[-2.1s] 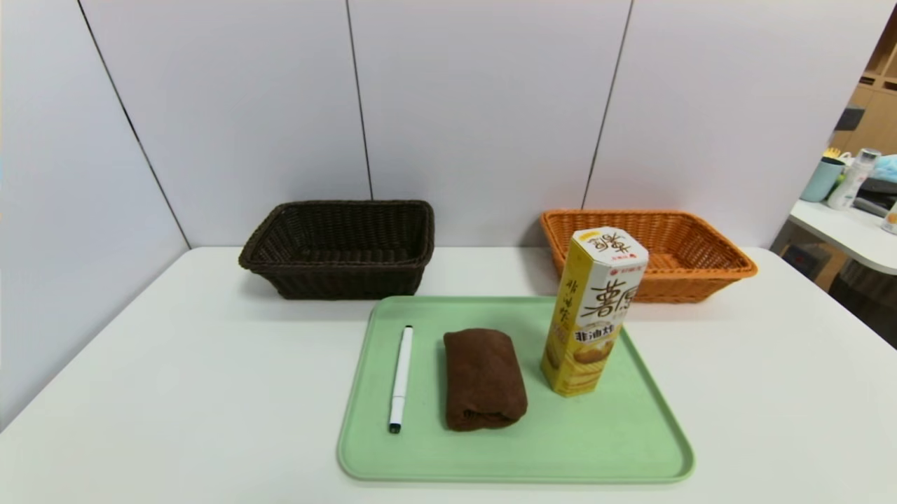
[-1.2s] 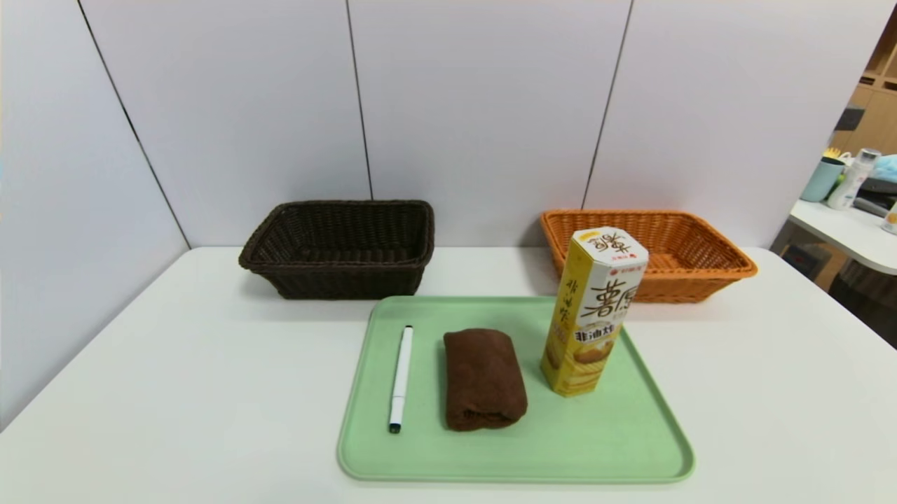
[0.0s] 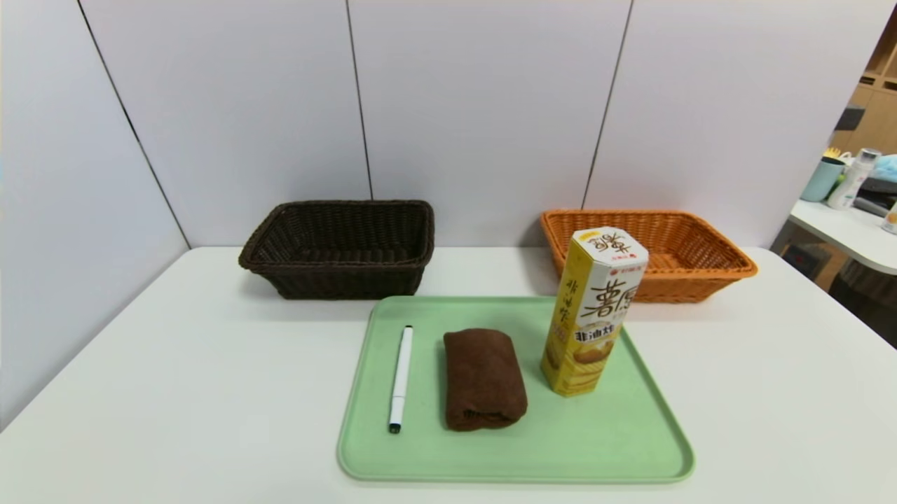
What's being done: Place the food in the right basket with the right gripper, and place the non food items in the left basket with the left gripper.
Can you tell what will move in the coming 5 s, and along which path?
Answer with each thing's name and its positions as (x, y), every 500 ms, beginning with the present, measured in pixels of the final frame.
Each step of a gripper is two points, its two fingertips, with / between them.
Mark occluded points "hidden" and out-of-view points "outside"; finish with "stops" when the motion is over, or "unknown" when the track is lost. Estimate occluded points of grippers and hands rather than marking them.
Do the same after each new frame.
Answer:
robot's left gripper: outside outside outside/(101, 324) (99, 339)/(185, 361) (154, 327)/(234, 349) (224, 316)/(301, 339) (233, 321)/(309, 346) stops
robot's right gripper: outside outside outside outside (842, 390)/outside (793, 389)/(854, 341) (762, 386)/(814, 330) (677, 362)/(726, 309) (624, 333)/(676, 287) (607, 332)/(660, 288) (581, 324)/(633, 279)

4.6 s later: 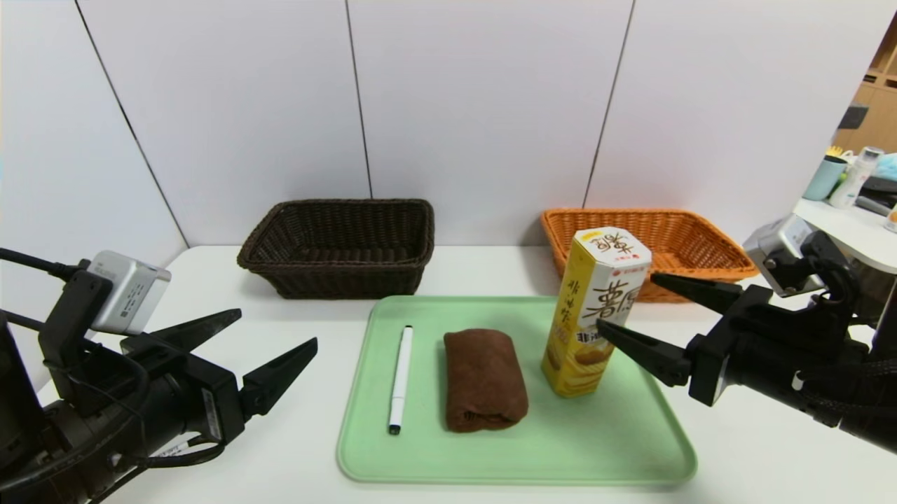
yellow chip box: (593, 312) (593, 312) (593, 312) (593, 312) (593, 312) (593, 310) (592, 304) (598, 280) (612, 238) (639, 180) (666, 142)
robot's left gripper: (237, 324)/(312, 350) (237, 326)/(311, 351) (235, 330)/(310, 356) (230, 343)/(304, 372) (222, 350)/(297, 379) stops
robot's right gripper: (603, 327)/(657, 284) (577, 322)/(628, 278) (565, 323)/(616, 279) (551, 324)/(601, 282) (548, 325)/(597, 285) (551, 327)/(601, 287) (567, 314)/(593, 295) (571, 296)/(598, 278) (581, 256)/(610, 238) (602, 202)/(635, 184) (636, 157)/(670, 142)

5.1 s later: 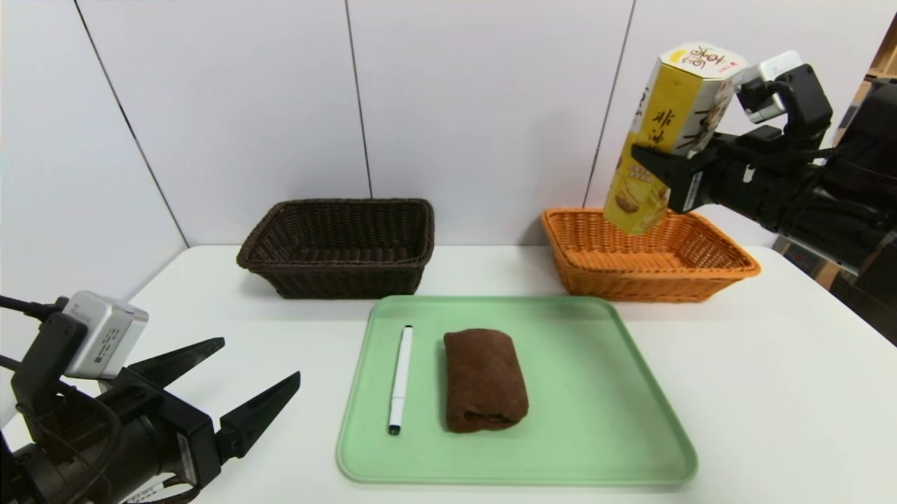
yellow chip box: (673, 136) (653, 153) (632, 183) (622, 205) (627, 209) (633, 209) (639, 210) stops
robot's left gripper: (220, 354)/(295, 385) (220, 359)/(294, 391) (218, 364)/(293, 396) (219, 369)/(293, 401) (219, 372)/(293, 404) (218, 375)/(292, 408) (215, 376)/(290, 409) (213, 375)/(287, 410) (209, 374)/(284, 408) stops
robot's right gripper: (641, 152)/(674, 138) (630, 163)/(659, 151) (613, 189)/(640, 179) (606, 211)/(632, 202) (599, 212)/(640, 199) (606, 212)/(657, 196) (632, 225)/(689, 207) (653, 228)/(717, 208) (690, 252)/(765, 229) (739, 306)/(825, 270) (759, 329)/(846, 291)

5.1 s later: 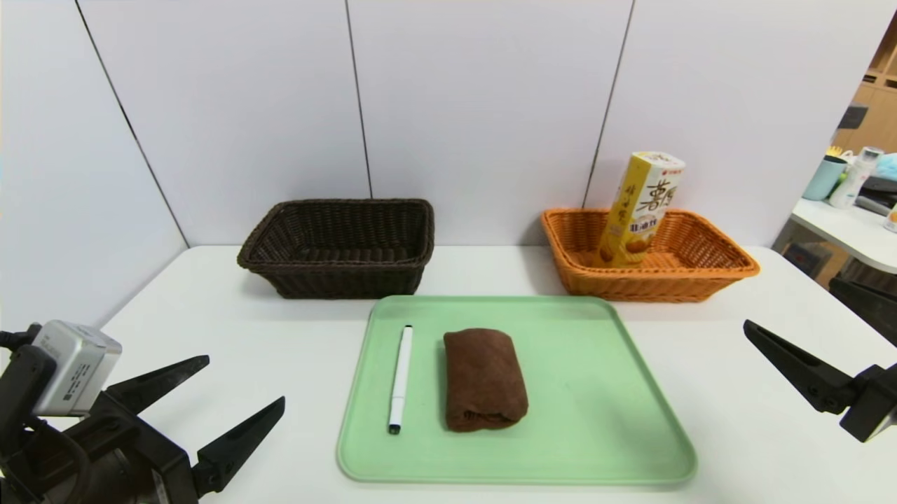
robot's left gripper: (204, 372)/(279, 410) (210, 372)/(284, 409) (265, 351)/(337, 382) (304, 368)/(381, 389) (303, 393)/(383, 407) (324, 371)/(404, 383) (344, 348)/(425, 366) (352, 357)/(432, 371) (357, 367)/(436, 380) (368, 366)/(445, 378) (372, 372)/(449, 384)
robot's right gripper: (756, 330)/(842, 292) (747, 337)/(829, 294) (735, 354)/(813, 308) (732, 355)/(810, 308) (726, 357)/(803, 308) (719, 366)/(794, 316) (719, 370)/(793, 319) (720, 369)/(795, 318) (720, 370)/(794, 318) (719, 374)/(793, 322) (719, 377)/(792, 325)

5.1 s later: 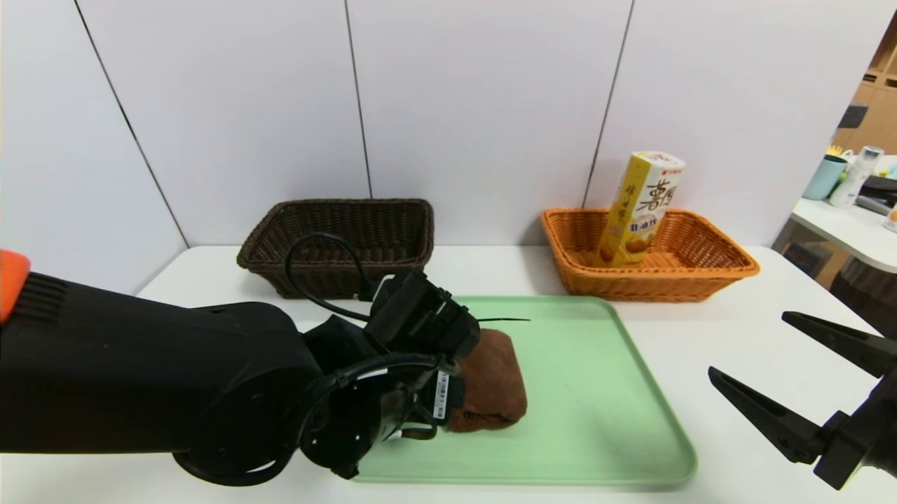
robot's left gripper: (372, 374)/(448, 386) (366, 376)/(441, 385) (360, 363)/(436, 370) (360, 365)/(436, 372) (360, 371)/(435, 377) (359, 377)/(432, 383) (361, 379)/(433, 385) (363, 382)/(435, 388) (373, 386)/(424, 391) (395, 389)/(403, 390) (393, 388)/(401, 389)

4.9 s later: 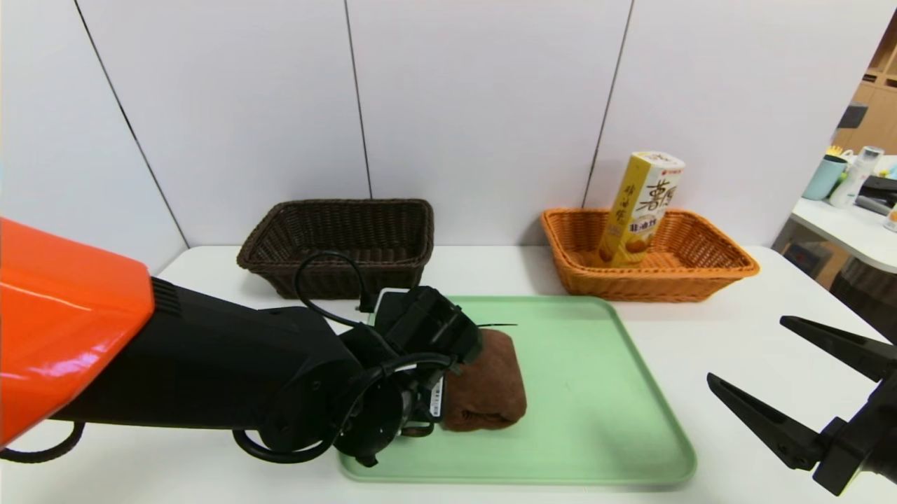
white marker pen: hidden hidden hidden (355, 205) (342, 151) hidden hidden hidden hidden hidden hidden
robot's left gripper: (393, 389)/(401, 390) (383, 359)/(392, 359) (362, 314)/(371, 315) (348, 230)/(357, 230) (339, 175)/(348, 175) (357, 181)/(364, 181) (362, 211)/(368, 211) (364, 228)/(369, 228) (364, 228)/(370, 228) (361, 221)/(367, 221) (359, 215)/(365, 215)
robot's right gripper: (718, 383)/(791, 329) (718, 382)/(791, 329) (715, 383)/(788, 328) (715, 377)/(789, 323) (714, 377)/(788, 323) (714, 380)/(787, 325) (713, 384)/(785, 328) (707, 386)/(778, 330) (697, 388)/(766, 332) stops

